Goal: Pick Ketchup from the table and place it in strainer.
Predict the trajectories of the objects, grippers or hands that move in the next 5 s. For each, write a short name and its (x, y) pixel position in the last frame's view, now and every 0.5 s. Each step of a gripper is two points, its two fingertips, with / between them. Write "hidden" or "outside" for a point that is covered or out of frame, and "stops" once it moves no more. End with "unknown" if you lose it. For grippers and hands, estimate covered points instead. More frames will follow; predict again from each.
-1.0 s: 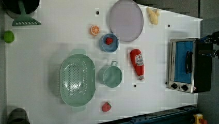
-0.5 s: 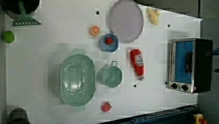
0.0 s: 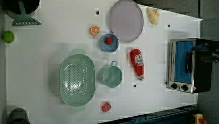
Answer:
red plush ketchup bottle: (138, 63) (138, 63) (138, 63) (138, 63) (138, 63) (139, 62) (156, 66) (163, 61) (140, 65) (109, 71) (79, 78)
black robot gripper: (192, 49)/(201, 60) (159, 56)/(166, 56) (147, 62)/(153, 62) (140, 65)/(146, 64) (135, 66)/(142, 66) (135, 66)/(141, 66) (150, 69)/(157, 69) (154, 64)/(162, 66) (132, 68)/(140, 69) (104, 74)/(111, 75) (76, 80)/(83, 80)

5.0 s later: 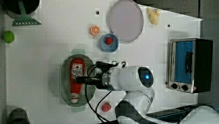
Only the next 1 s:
black robot gripper: (74, 81)/(81, 80) (102, 63)/(109, 64) (162, 57)/(174, 72)

